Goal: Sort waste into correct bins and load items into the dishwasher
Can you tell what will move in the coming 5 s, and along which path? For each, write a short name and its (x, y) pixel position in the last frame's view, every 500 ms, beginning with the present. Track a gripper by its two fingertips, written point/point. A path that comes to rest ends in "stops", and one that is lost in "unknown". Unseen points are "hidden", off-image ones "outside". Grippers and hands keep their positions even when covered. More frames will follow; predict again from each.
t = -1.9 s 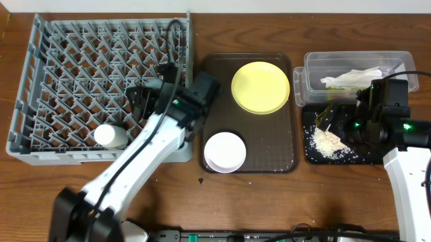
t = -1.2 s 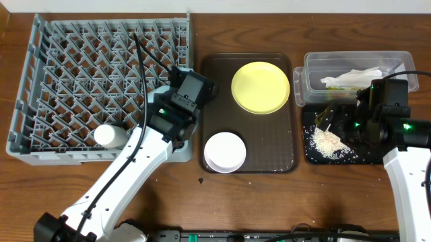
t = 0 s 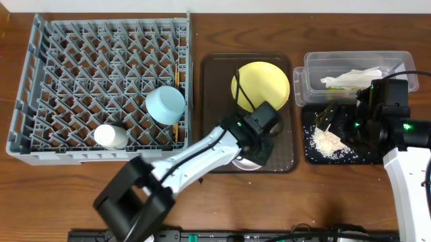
pale pink bowl: (249, 150) (249, 150) (243, 143) (143, 94) (116, 85) (107, 86) (98, 86) (108, 97) (118, 107) stops
robot's left gripper: (254, 151)/(265, 155) (222, 141)/(236, 144) (223, 139)/(224, 140) (127, 85)/(128, 86) (70, 88)/(71, 88) (80, 89)/(81, 89) (86, 85)/(87, 85) (99, 88)/(111, 92) (150, 89)/(172, 92) (229, 96)/(248, 99) (226, 96)/(247, 99)
robot's right gripper: (318, 119)/(344, 136) (318, 119)/(344, 136) (318, 119)/(344, 136) (318, 118)/(344, 135) (318, 118)/(344, 134) (318, 117)/(344, 134) (318, 117)/(344, 134) (318, 117)/(344, 134) (318, 117)/(344, 134) (311, 118)/(337, 131) (274, 115)/(288, 123)

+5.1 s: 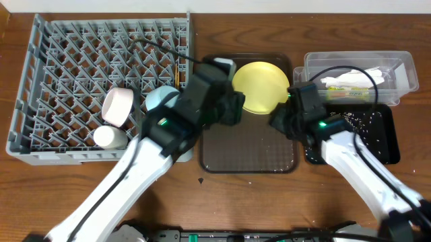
yellow plate: (261, 87) (254, 99) (252, 100) (245, 110) (218, 120) (132, 91) (98, 84) hidden (99, 97) stops
robot's left gripper: (220, 95)/(243, 99) (205, 111)/(229, 116) (195, 110)/(223, 115) (196, 105)/(228, 110) (208, 108)/(211, 108) (108, 79)/(112, 79) (79, 72)/(82, 73) (84, 75)/(98, 79) (87, 70)/(124, 74) (103, 103)/(145, 103) (99, 111)/(143, 111)
robot's right gripper: (270, 113)/(284, 121) (267, 110)/(273, 114) (281, 109)/(281, 109) (271, 106)/(271, 106) (260, 114)/(268, 108) (265, 113)/(277, 108) (266, 113)/(278, 109) (267, 113)/(280, 109) (269, 114)/(283, 111) (282, 111)/(312, 99) (288, 122)/(319, 107)

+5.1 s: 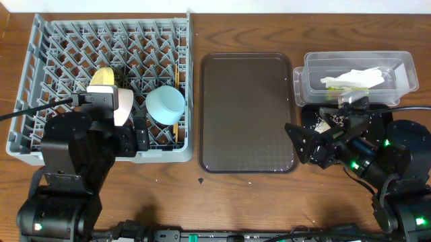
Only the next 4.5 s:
robot's left gripper: (99, 111)/(143, 111) (99, 112)/(143, 112) (100, 112)/(144, 112) (100, 112)/(144, 112) (100, 112)/(144, 112) (90, 108)/(133, 103) (94, 130)/(131, 123) (111, 141)/(142, 133) stops
robot's right gripper: (288, 125)/(319, 111) (308, 126)/(348, 114) (306, 140)/(343, 132) stops

